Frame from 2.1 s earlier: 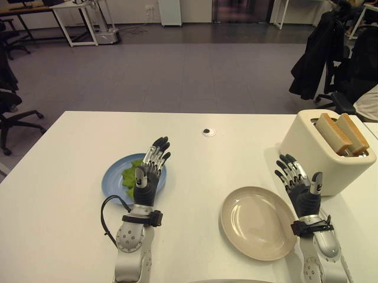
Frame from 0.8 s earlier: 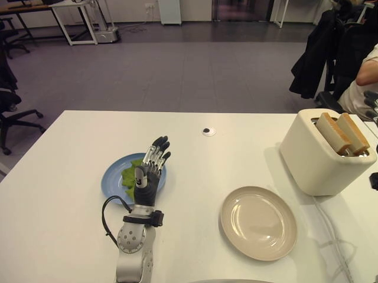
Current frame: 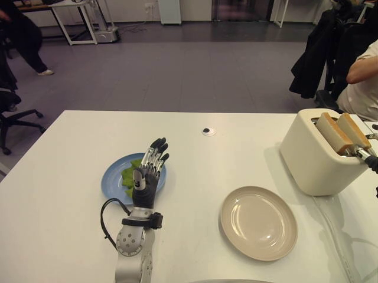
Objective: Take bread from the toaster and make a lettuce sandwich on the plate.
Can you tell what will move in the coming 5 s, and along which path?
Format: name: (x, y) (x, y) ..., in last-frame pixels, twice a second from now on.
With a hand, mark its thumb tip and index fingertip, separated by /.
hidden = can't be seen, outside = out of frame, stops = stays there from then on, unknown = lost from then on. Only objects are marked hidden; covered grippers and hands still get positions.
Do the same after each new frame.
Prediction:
white bread slice: (350, 137) (347, 135) (340, 139) (311, 171) (283, 204) (259, 229) (257, 227) stops
green lettuce leaf: (138, 178) (138, 178) (138, 178) (138, 178) (138, 178) (138, 178) (138, 178) (138, 177) (140, 178) (169, 190) (235, 214)
left robot hand: (137, 170)/(164, 139) (136, 171)/(163, 139) (135, 171)/(162, 138) (135, 171)/(162, 138) (134, 171)/(162, 138) (136, 172)/(158, 140) (143, 179)/(142, 153) (141, 187)/(129, 167) (130, 189)/(127, 175) (154, 192)/(155, 180) (220, 209)/(223, 195)
right robot hand: (356, 149)/(367, 136) (353, 147)/(362, 133) (346, 150)/(351, 135) (320, 173)/(321, 158) (295, 197)/(290, 181) (278, 211)/(267, 193) (300, 185)/(274, 163) (315, 168)/(279, 144) (318, 167)/(280, 142) (320, 164)/(282, 140) (321, 158)/(284, 136)

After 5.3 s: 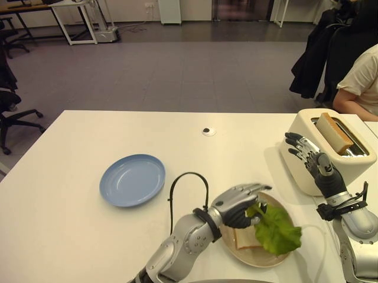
white bread slice: (255, 226) (252, 222) (252, 222) (252, 222) (252, 222) (253, 221) (255, 221) (253, 228) (253, 223) (245, 216) (240, 212)
white bread slice: (331, 137) (331, 137) (331, 137) (331, 136) (351, 101) (339, 113) (276, 197) (252, 225) (252, 218) (245, 208) (242, 204)
green lettuce leaf: (275, 229) (258, 226) (256, 226) (256, 226) (256, 226) (256, 226) (256, 225) (254, 232) (254, 226) (245, 217) (240, 214)
beige plate: (256, 228) (255, 224) (253, 224) (253, 224) (253, 224) (254, 224) (255, 222) (253, 229) (253, 224) (245, 215) (240, 212)
left robot hand: (260, 219)/(264, 204) (251, 231)/(250, 203) (234, 188)/(227, 160) (185, 166)/(195, 143) (187, 168)/(196, 144) (197, 175)/(204, 147) (215, 190)/(223, 152) (256, 264)/(263, 221) (252, 265)/(257, 221) (248, 245)/(248, 205) (239, 247)/(243, 233)
right robot hand: (322, 155)/(286, 134) (333, 149)/(295, 126) (357, 129)/(364, 100) (330, 146)/(348, 134) (360, 107)/(367, 96) (352, 113)/(350, 102) (287, 185)/(279, 174) (258, 209)/(250, 194) (288, 179)/(260, 176) (354, 137)/(294, 120) (299, 212)/(284, 200)

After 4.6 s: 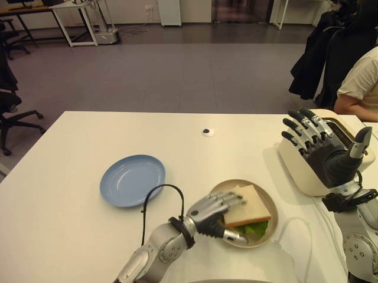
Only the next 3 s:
white bread slice: (244, 215) (239, 212) (233, 208) (228, 150) (229, 144) stops
white bread slice: (243, 206) (242, 203) (237, 200) (230, 145) (231, 140) stops
green lettuce leaf: (243, 216) (239, 213) (234, 210) (227, 151) (229, 146) stops
beige plate: (243, 213) (240, 212) (234, 207) (228, 150) (229, 144) stops
left robot hand: (247, 241)/(246, 202) (237, 249)/(242, 241) (219, 271)/(227, 256) (220, 183)/(223, 175) (179, 160)/(188, 137) (131, 170)/(155, 147) (141, 190)/(159, 154)
right robot hand: (367, 129)/(301, 109) (282, 232)/(279, 223) (260, 260)/(252, 249) (231, 190)/(228, 182) (308, 153)/(285, 135) (330, 182)/(300, 155) (304, 189)/(280, 162)

